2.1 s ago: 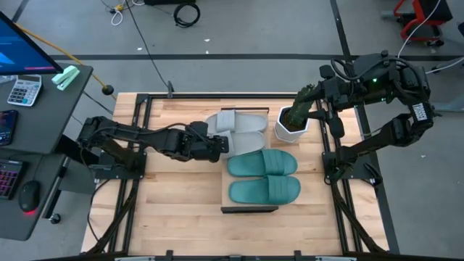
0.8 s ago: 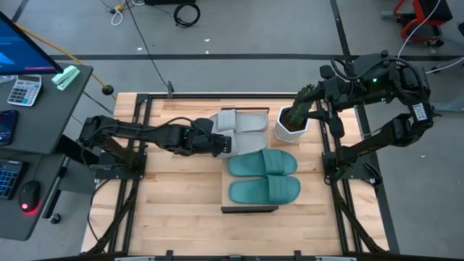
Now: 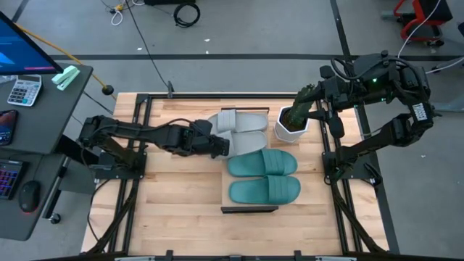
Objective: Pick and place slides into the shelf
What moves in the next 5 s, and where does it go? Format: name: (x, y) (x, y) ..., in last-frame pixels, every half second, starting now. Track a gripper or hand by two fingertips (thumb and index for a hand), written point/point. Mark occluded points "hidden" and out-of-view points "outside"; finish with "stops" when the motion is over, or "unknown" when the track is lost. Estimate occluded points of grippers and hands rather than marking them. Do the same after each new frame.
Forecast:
robot's left gripper: (211, 140)/(224, 143) (215, 135)/(228, 137) (217, 122)/(230, 125) (246, 119)/(250, 127) (239, 132)/(239, 133) (213, 133)/(213, 134) (182, 126)/(182, 126) (172, 128)/(172, 128) (164, 126)/(164, 126) (163, 126)/(163, 126) (165, 130)/(165, 130)
robot's right gripper: (299, 116)/(298, 103) (300, 116)/(298, 103) (300, 116)/(298, 103) (313, 115)/(312, 103) (314, 121)/(313, 119) (312, 120)/(312, 120) (303, 117)/(303, 116) (303, 114)/(303, 114) stops

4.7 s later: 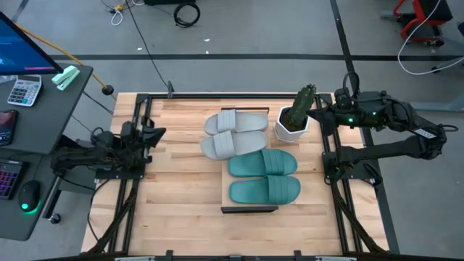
robot's left gripper: (166, 130)/(166, 130) (171, 140)/(171, 140) (179, 150)/(179, 150) stops
robot's right gripper: (305, 113)/(305, 113) (305, 113)/(305, 113) (305, 112)/(305, 112) (305, 112)/(305, 112) (317, 108)/(317, 108) (338, 109)/(338, 109) (353, 112)/(353, 112) (331, 123)/(331, 122) (317, 130)/(317, 130) (309, 134)/(309, 134) (296, 139)/(296, 139)

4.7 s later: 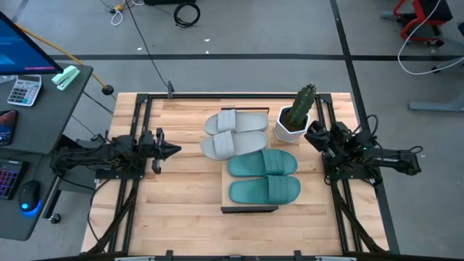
robot's right gripper: (306, 135)/(306, 135) (292, 141)/(292, 141) (288, 145)/(288, 145) (286, 149)/(286, 149) (286, 150)/(286, 150) (286, 151)/(286, 150) (287, 147)/(287, 146) stops

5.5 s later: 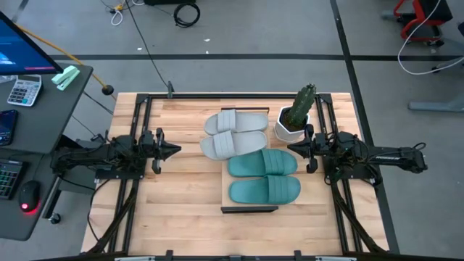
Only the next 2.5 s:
human hand: outside (1, 194)/(11, 183) (9, 196)/(21, 184) (13, 199)/(25, 187) stops

